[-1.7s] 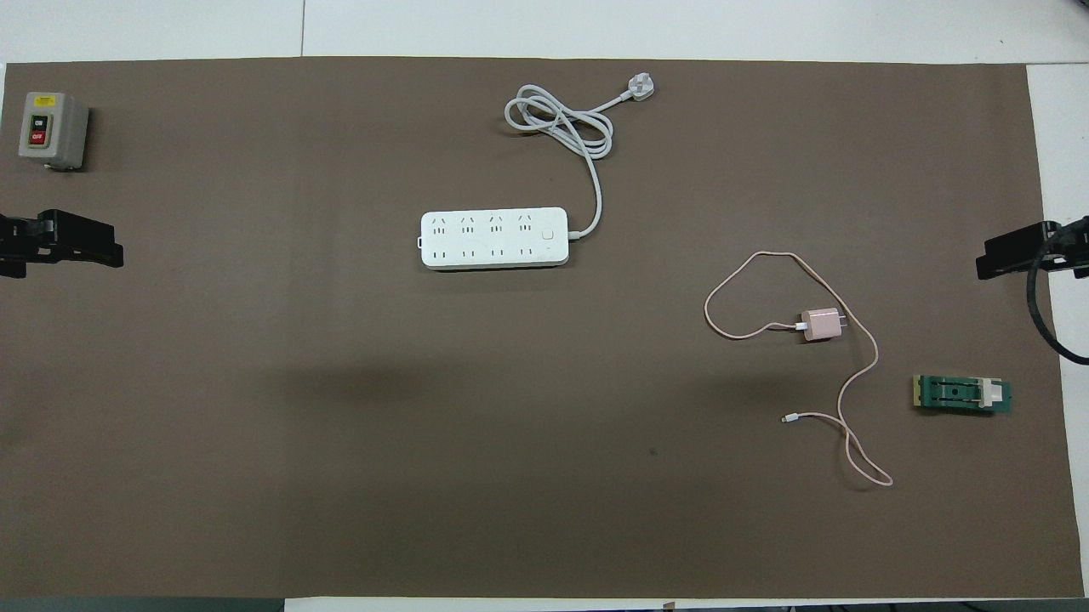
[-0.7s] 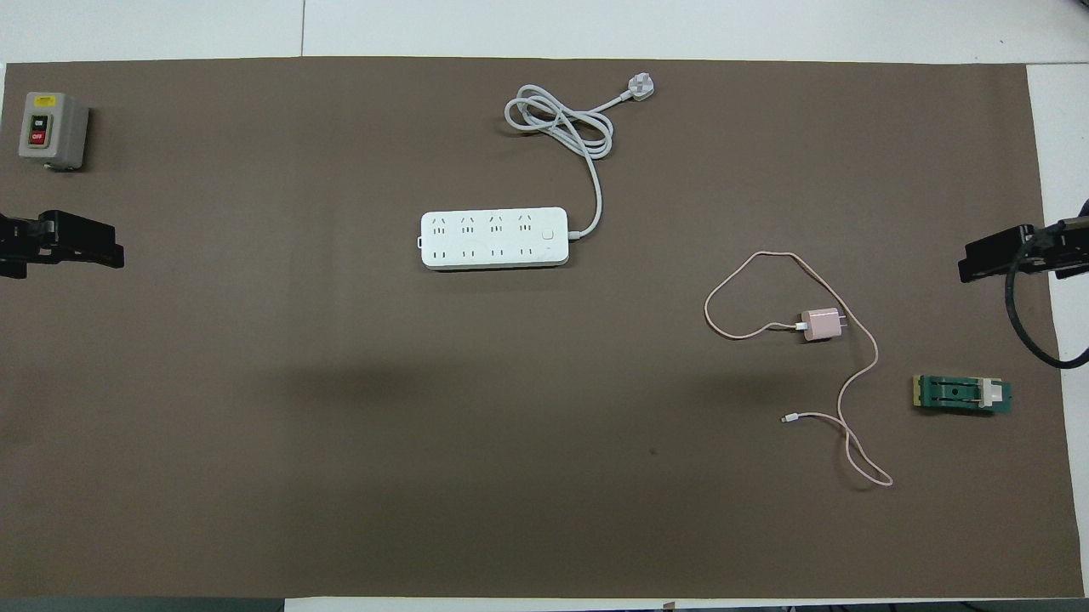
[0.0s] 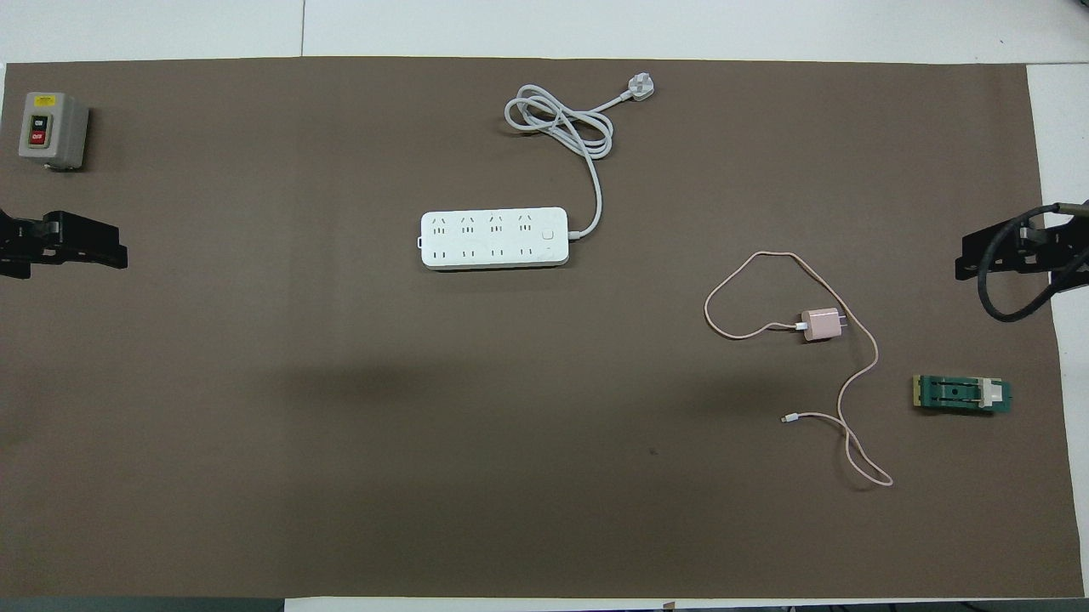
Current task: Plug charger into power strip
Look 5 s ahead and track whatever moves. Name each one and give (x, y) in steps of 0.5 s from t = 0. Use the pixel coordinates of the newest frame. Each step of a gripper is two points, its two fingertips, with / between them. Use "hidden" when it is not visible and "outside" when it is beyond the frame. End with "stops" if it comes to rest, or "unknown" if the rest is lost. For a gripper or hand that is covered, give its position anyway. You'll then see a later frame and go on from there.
pink charger with cable: (822, 323) (822, 323) (822, 323) (822, 323) (822, 323) (822, 323) (822, 323) (822, 323) (822, 323) (820, 323) (797, 298)
robot's left gripper: (117, 257)/(25, 268) (118, 258)/(26, 267) (117, 258)/(25, 267) (161, 258)/(88, 272) (258, 254)/(217, 279) (356, 247)/(342, 272) (398, 259)/(400, 282) (422, 272)/(436, 290) (451, 272)/(465, 287) (474, 266)/(484, 280) (475, 264)/(483, 277)
robot's right gripper: (1054, 282)/(963, 269) (1016, 328)/(939, 281) (929, 350)/(893, 276) (910, 348)/(893, 276) (871, 352)/(848, 289) (848, 349)/(827, 291) (842, 347)/(824, 289) (839, 350)/(821, 293) (837, 353)/(819, 296) (826, 339)/(817, 311) (810, 311)/(802, 280)

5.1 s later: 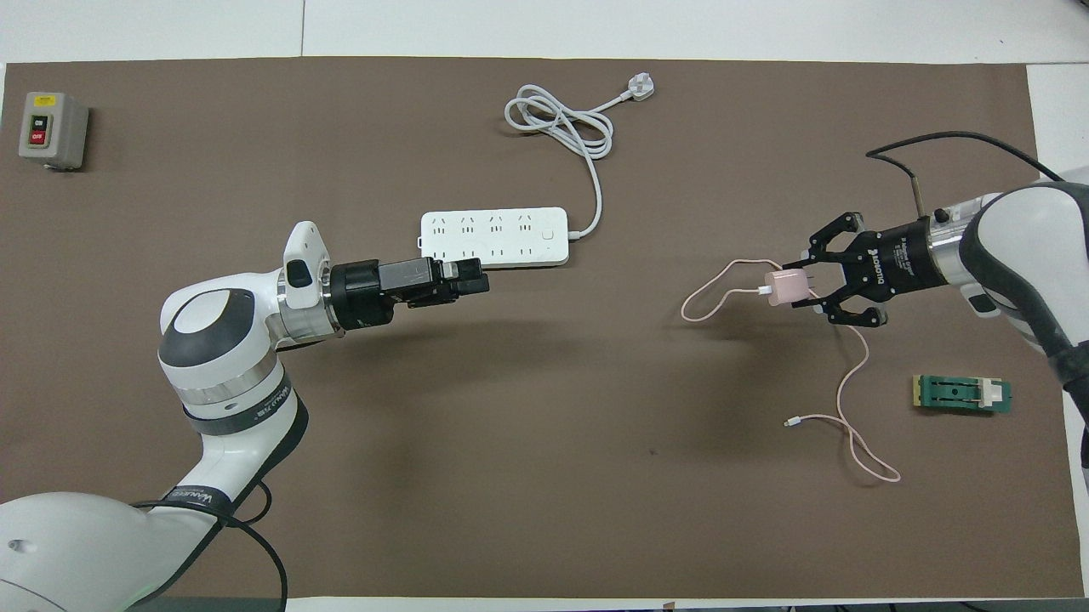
pink charger with cable: (788, 287) (705, 278) (630, 267) (569, 261) (526, 268) (511, 278) (514, 301) stops
robot's left gripper: (479, 265)/(486, 279) (480, 266)/(487, 279) (485, 267)/(491, 280) (489, 267)/(494, 279) (504, 263)/(509, 275) (512, 265)/(515, 276) (513, 264)/(515, 275) (512, 264)/(513, 275) (510, 271)/(511, 279) (511, 280)/(512, 287) (508, 285)/(509, 291)
robot's right gripper: (790, 301)/(782, 269) (708, 294)/(701, 259) (630, 285)/(627, 248) (570, 278)/(571, 241) (536, 288)/(537, 251) (518, 297)/(520, 260) (522, 321)/(521, 285) stops

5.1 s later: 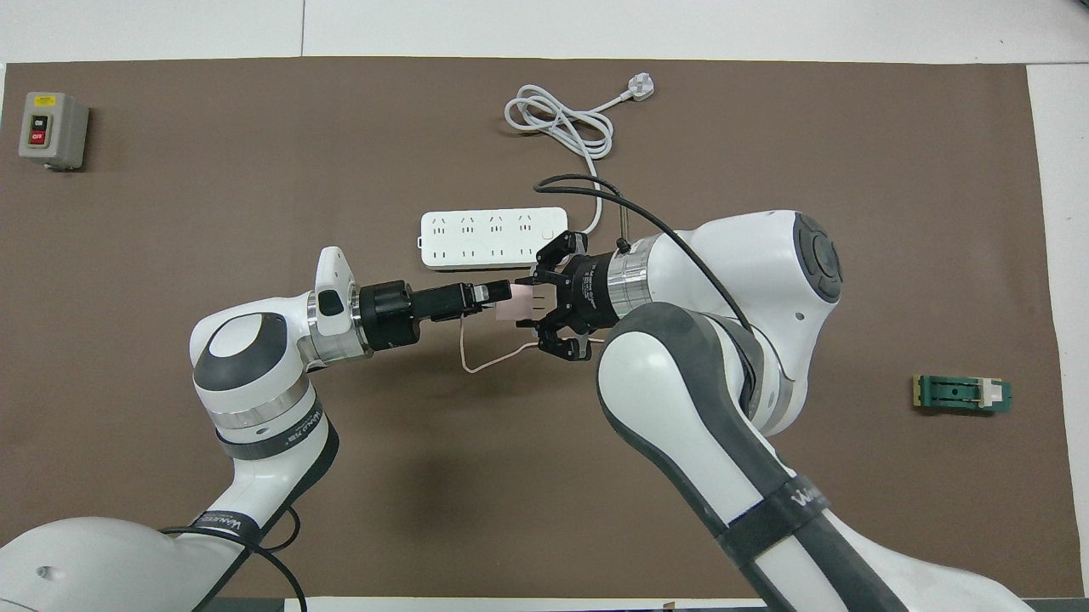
pink charger with cable: (514, 301) (514, 301) (515, 300) (516, 299) (508, 296) (451, 281) (329, 282) (272, 282) (238, 276) (250, 269) (258, 244)
robot's left gripper: (507, 286)/(509, 291) (512, 286)/(513, 291) (518, 290)/(518, 292) (518, 290)/(518, 292) (515, 288)/(515, 290) (455, 267)/(453, 271) (338, 271)/(328, 279) (280, 270)/(262, 279) (242, 260)/(220, 269) (261, 254)/(241, 267) (258, 221)/(245, 242)
robot's right gripper: (522, 322)/(521, 285) (522, 321)/(521, 285) (523, 320)/(522, 283) (523, 320)/(522, 284) (529, 329)/(528, 267) (596, 308)/(586, 232) (730, 316)/(681, 259) (930, 321)/(856, 288) (988, 300)/(903, 277) stops

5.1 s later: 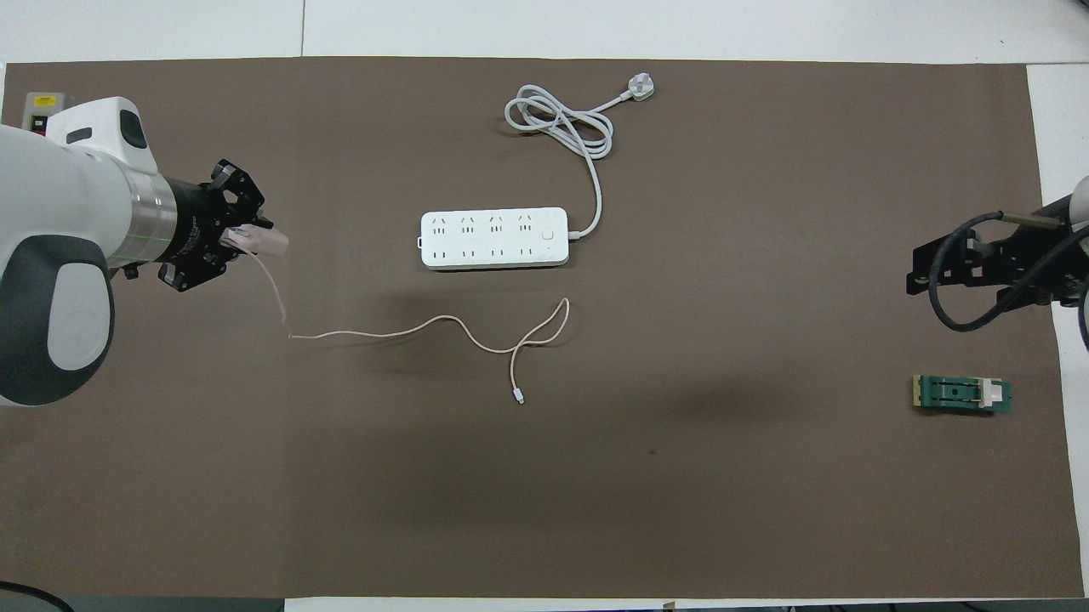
pink charger with cable: (259, 240) (343, 252) (376, 255) (416, 257) (422, 255) (420, 253) (421, 250) (425, 248) (429, 248) stops
robot's left gripper: (263, 222)/(251, 244) (336, 240)/(333, 264) (361, 248)/(362, 270) (415, 246)/(414, 268) (410, 241)/(409, 262) (409, 241)/(409, 261) (409, 238)/(410, 258) (415, 235)/(416, 256) (419, 234)/(419, 254) (422, 232)/(422, 252) (424, 227)/(425, 247)
robot's right gripper: (998, 300)/(913, 284) (1037, 296)/(951, 283) stops

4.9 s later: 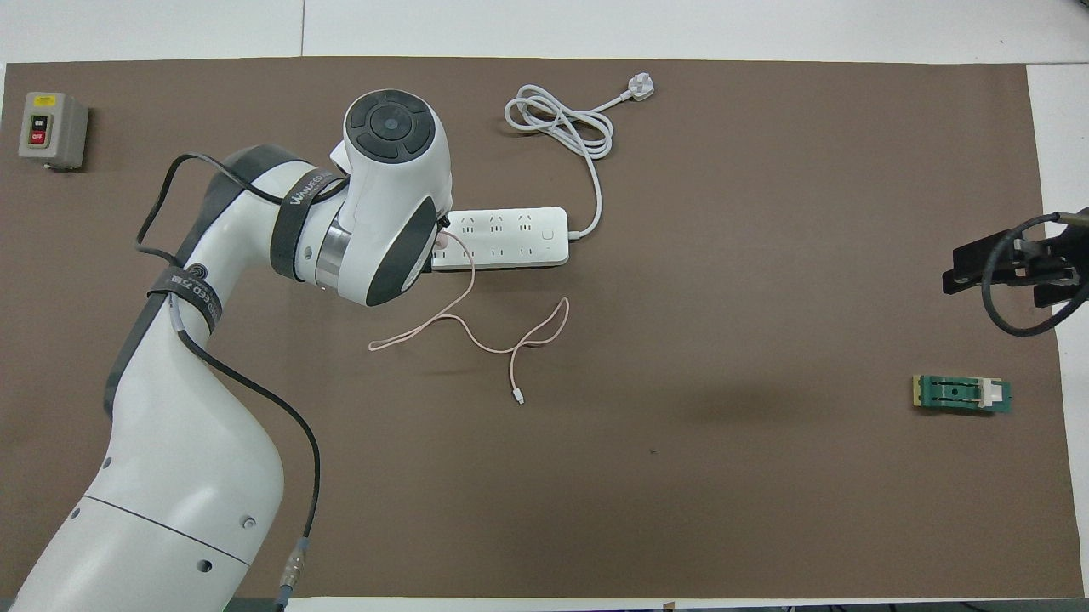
robot's left gripper: (424, 227)/(425, 247) (424, 230)/(425, 250) (428, 234)/(428, 254) (430, 241)/(430, 261) (430, 242)/(430, 261) (432, 243)/(432, 263) (432, 243)/(432, 263) (425, 237)/(424, 270) (399, 224)/(396, 266) (345, 202)/(327, 261) (241, 221)/(187, 284)

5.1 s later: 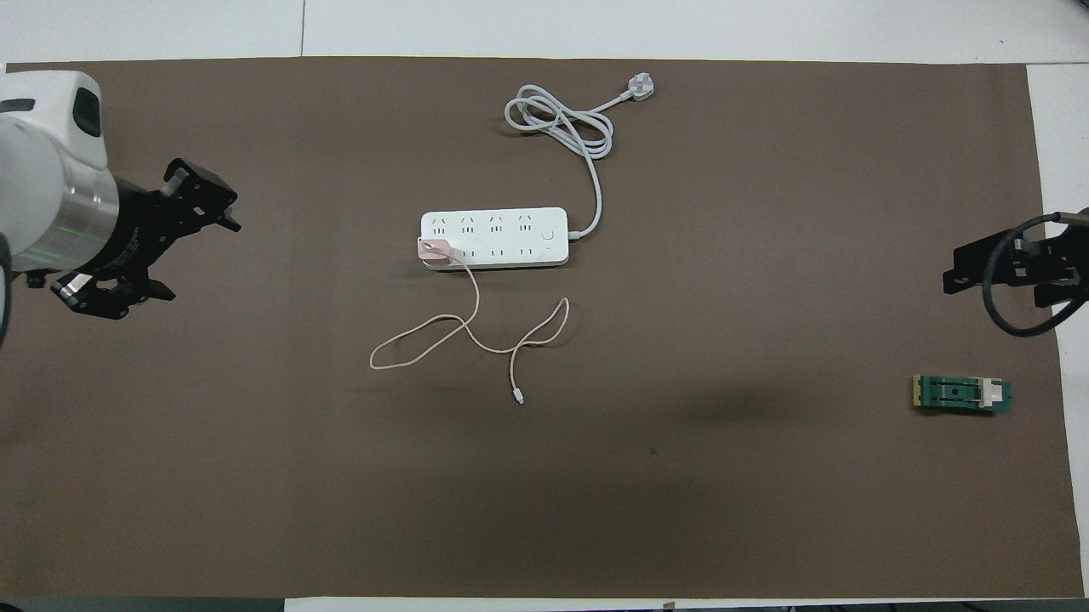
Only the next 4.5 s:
robot's left gripper: (226, 225)/(166, 288) (125, 267)/(36, 314) (93, 301)/outside (89, 313)/outside (61, 314)/outside (49, 312)/outside (65, 289)/outside (85, 283)/outside (87, 257)/outside (107, 266)/(15, 277)

